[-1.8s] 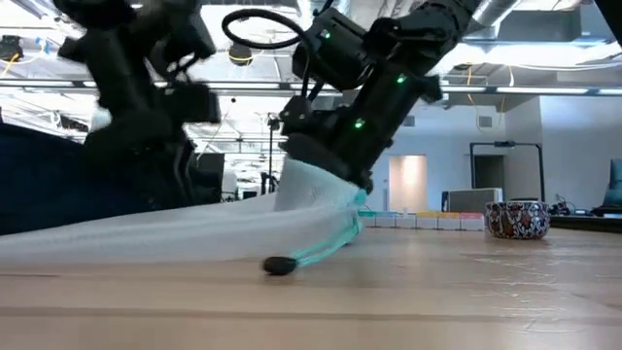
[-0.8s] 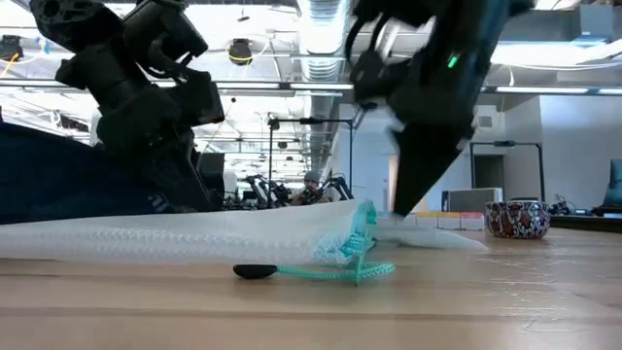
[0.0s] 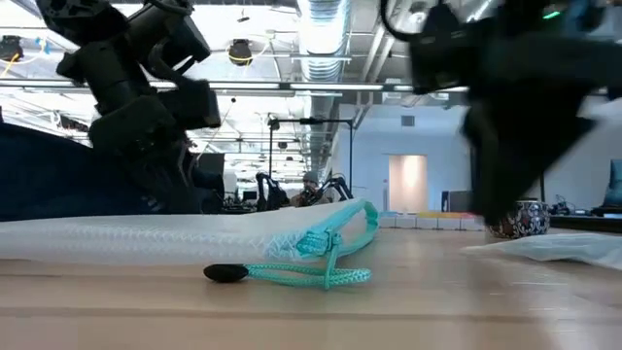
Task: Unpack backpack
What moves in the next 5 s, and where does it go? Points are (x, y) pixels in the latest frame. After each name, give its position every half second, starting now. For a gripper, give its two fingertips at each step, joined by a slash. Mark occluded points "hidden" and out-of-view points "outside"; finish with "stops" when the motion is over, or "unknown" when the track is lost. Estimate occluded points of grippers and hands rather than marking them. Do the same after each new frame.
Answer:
white mesh pouch with teal zipper: (190, 235) (187, 235) (185, 235) (200, 236) (216, 237) (180, 246) (232, 244) (248, 240) (248, 237) (248, 233) (326, 238)
left gripper: (190, 228)/(201, 224) (141, 233)/(156, 228) (92, 238)/(112, 233) (132, 237)/(151, 232) (172, 236)/(190, 232) (67, 249)/(90, 245) (66, 254)/(98, 248) (114, 248)/(140, 242) (165, 240)/(182, 234) (216, 231)/(224, 226) (224, 241)/(237, 233)
right gripper: (483, 224)/(496, 220) (395, 222)/(398, 214) (307, 220)/(301, 209) (329, 228)/(321, 218) (350, 237)/(341, 227) (339, 247)/(330, 236) (343, 246)/(334, 236) (330, 242)/(321, 231) (311, 238)/(301, 225) (292, 233)/(282, 219) (466, 248)/(428, 228)

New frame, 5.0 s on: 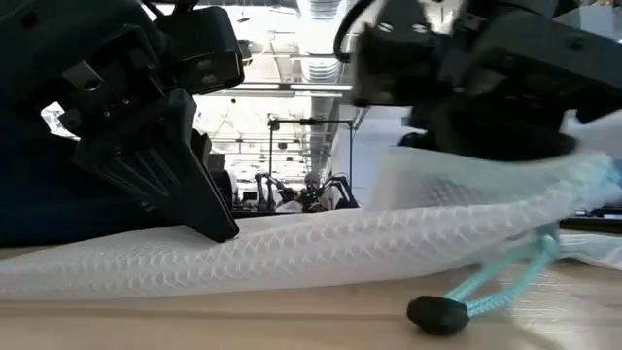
white mesh pouch with teal zipper: (326, 238) (335, 241) (335, 243) (335, 236) (335, 237) (335, 243) (335, 245) (330, 249) (321, 255) (320, 258) (309, 231)
white USB charger: hidden hidden hidden hidden hidden (525, 161) hidden hidden hidden (618, 228) hidden
left gripper: (224, 241)/(237, 233) (225, 236)/(238, 231) (214, 242)/(232, 232) (210, 240)/(231, 231) (209, 241)/(230, 232) (205, 243)/(226, 233) (202, 243)/(223, 233) (189, 244)/(209, 235) (168, 244)/(185, 238) (157, 245)/(173, 239) (160, 245)/(175, 239)
right gripper: (466, 248)/(428, 228) (505, 248)/(457, 228) (501, 233)/(471, 214) (483, 233)/(447, 210) (488, 239)/(446, 221) (542, 205)/(499, 191) (603, 200)/(573, 186) (569, 211)/(553, 198) (481, 205)/(471, 196) (447, 219)/(438, 210) (452, 215)/(439, 206)

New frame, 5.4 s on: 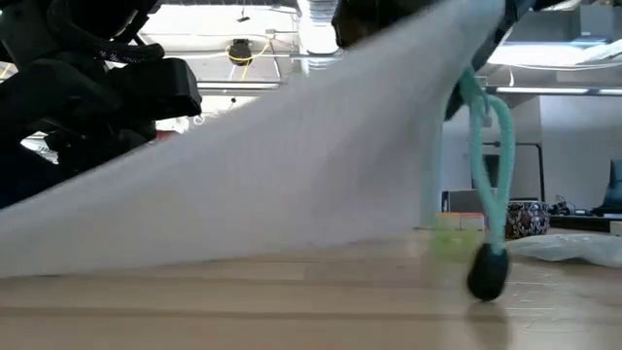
white mesh pouch with teal zipper: (277, 180) (255, 202) (233, 224) (274, 223) (282, 212) (263, 214) (267, 212) (283, 199) (256, 203) (287, 220) (303, 233)
translucent green plastic item: (454, 238) (456, 242) (458, 246) (475, 243) (479, 241) (476, 241) (477, 241) (479, 241) (482, 241) (489, 240) hidden
left gripper: (160, 245)/(175, 239) (149, 244)/(166, 239) (138, 243)/(157, 238) (178, 238)/(196, 233) (195, 235)/(211, 230) (192, 235)/(208, 230) (192, 236)/(207, 231) (192, 236)/(206, 231) (192, 236)/(206, 231) (206, 236)/(220, 231) (219, 203)/(232, 197)
right gripper: (403, 160)/(394, 151) (377, 185)/(367, 175) (350, 209)/(341, 199) (339, 214)/(329, 204) (318, 202)/(308, 194) (283, 207)/(275, 198) (298, 212)/(290, 202) (349, 205)/(340, 196) (301, 218)/(293, 210) (357, 231)/(347, 223) (437, 187)/(432, 180)

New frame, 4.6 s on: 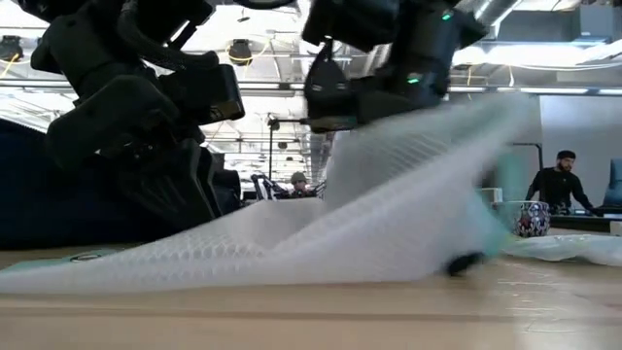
white mesh pouch with teal zipper: (296, 224) (305, 236) (314, 248) (321, 258) stops
left gripper: (209, 236)/(224, 230) (222, 195)/(234, 189) (235, 154)/(244, 148) (253, 119)/(261, 111) (296, 109)/(306, 93) (335, 107)/(346, 84) (355, 136)/(368, 116) (359, 143)/(371, 125) (352, 135)/(363, 118) (347, 127)/(357, 112) (349, 123)/(360, 107)
right gripper: (374, 233)/(364, 226) (453, 175)/(449, 169) (532, 117)/(533, 112) (595, 71)/(601, 66) outside outside outside outside outside (620, 224)/(620, 216) outside

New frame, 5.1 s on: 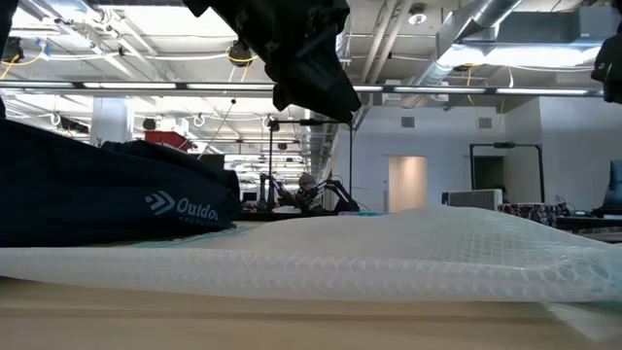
white mesh pouch with teal zipper: (321, 258) (321, 258) (321, 258) (321, 258) (321, 258) (321, 258) (282, 259) (192, 263) (186, 267) (183, 271) (191, 271)
blue and white blister package: (607, 233) (607, 235) (607, 235) hidden hidden hidden hidden (441, 241) stops
navy backpack: (99, 187) (99, 187) (99, 187) (99, 187) (99, 187) (99, 187) (98, 186) (93, 186) (90, 186) stops
left gripper: (350, 122)/(361, 106) (353, 119)/(364, 103) (387, 129)/(397, 115) (459, 168)/(462, 158) (530, 208)/(528, 201) (567, 231)/(561, 227) (518, 221)/(515, 216) (419, 200)/(423, 196) (392, 219)/(397, 215) (396, 239)/(402, 235) (401, 238)/(408, 234)
right gripper: outside outside outside outside outside (549, 213)/(557, 208) (543, 214)/(551, 210) (546, 213)/(554, 211) (533, 213)/(541, 212) (508, 218)/(505, 211) (492, 227)/(460, 206)

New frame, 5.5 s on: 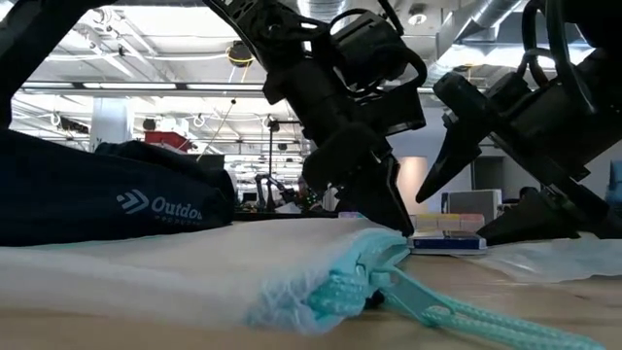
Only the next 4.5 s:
white mesh pouch with teal zipper: (199, 272) (202, 273) (207, 275) (212, 277) (231, 279) (283, 283) (289, 287) (190, 268) (150, 267) (146, 272)
clear plastic bag: (556, 261) (554, 260) (551, 260) (547, 260) (549, 260) (565, 260) (569, 260) (547, 257) (537, 256) (535, 256)
blue and white blister package: (444, 242) (448, 239) (456, 234) (464, 229) (470, 202) (509, 156) (527, 183) (482, 175) (476, 166) (486, 165)
left gripper: (406, 237)/(413, 232) (410, 239)/(416, 235) (418, 243)/(424, 239) (426, 247)/(432, 243) (412, 220)/(418, 216) (364, 138)/(370, 132) (275, 198)/(286, 193) (253, 223)/(268, 218) stops
right gripper: (477, 236)/(418, 201) (473, 238)/(415, 198) (466, 241)/(410, 196) (459, 244)/(406, 193) (449, 228)/(435, 195) (467, 186)/(494, 160) (471, 219)/(505, 196) (425, 214)/(421, 197) (423, 205)/(407, 193) (437, 204)/(421, 193)

